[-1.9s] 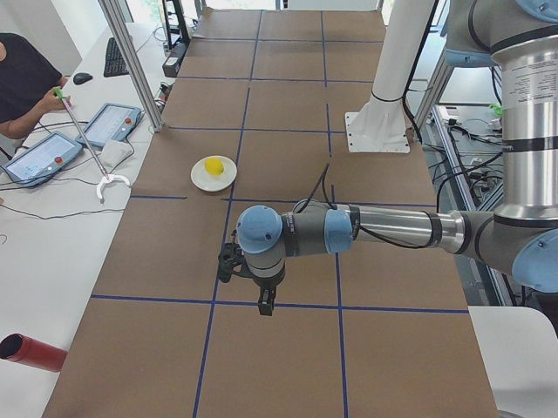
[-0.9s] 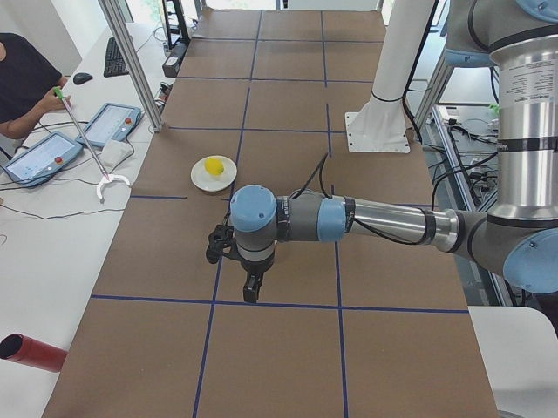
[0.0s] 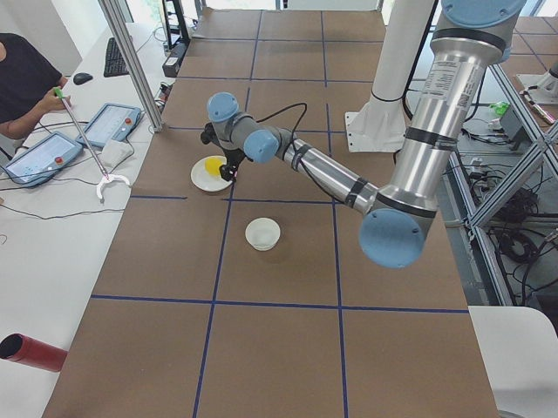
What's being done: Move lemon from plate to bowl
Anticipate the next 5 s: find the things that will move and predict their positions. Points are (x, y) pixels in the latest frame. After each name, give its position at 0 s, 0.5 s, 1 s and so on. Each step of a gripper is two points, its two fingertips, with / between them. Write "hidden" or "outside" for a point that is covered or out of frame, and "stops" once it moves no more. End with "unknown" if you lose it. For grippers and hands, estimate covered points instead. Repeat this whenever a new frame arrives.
yellow lemon: (214, 166) (214, 166) (214, 166) (214, 166) (214, 166) (214, 167) (214, 168) (214, 168) (221, 164) (232, 172) (248, 202)
robot's left gripper: (233, 180)/(249, 162) (218, 167)/(235, 156) (215, 170)/(231, 159) (211, 169)/(227, 158) (206, 172)/(222, 161) (207, 175)/(223, 164) (208, 175)/(222, 165) (208, 175)/(221, 166) (209, 168)/(219, 160) (231, 181)/(241, 172) (253, 221)/(259, 208)

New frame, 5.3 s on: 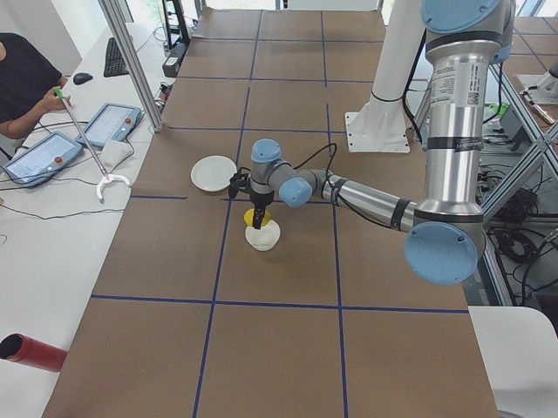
yellow lemon: (257, 218) (259, 227) (260, 231) (262, 233) (263, 235) hidden hidden hidden hidden hidden hidden
robot's left gripper: (257, 228)/(261, 215) (259, 238)/(262, 224) (259, 238)/(263, 218) (258, 249)/(266, 227) (241, 293)/(252, 264) (259, 307)/(266, 274) stops

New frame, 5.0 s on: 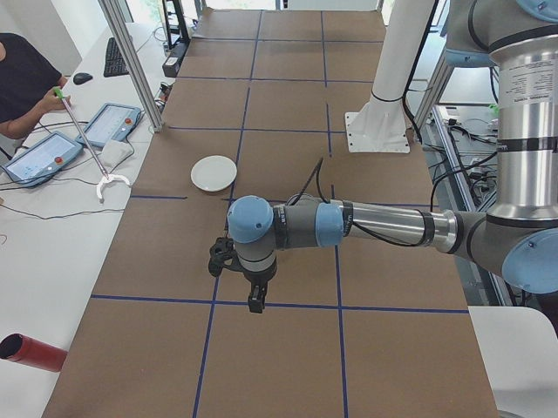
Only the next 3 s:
robot's left gripper: (260, 306)/(267, 273) (261, 307)/(268, 274) (264, 307)/(268, 274) (265, 307)/(268, 274) (264, 306)/(268, 273) (262, 302)/(267, 270) (254, 297)/(260, 265)

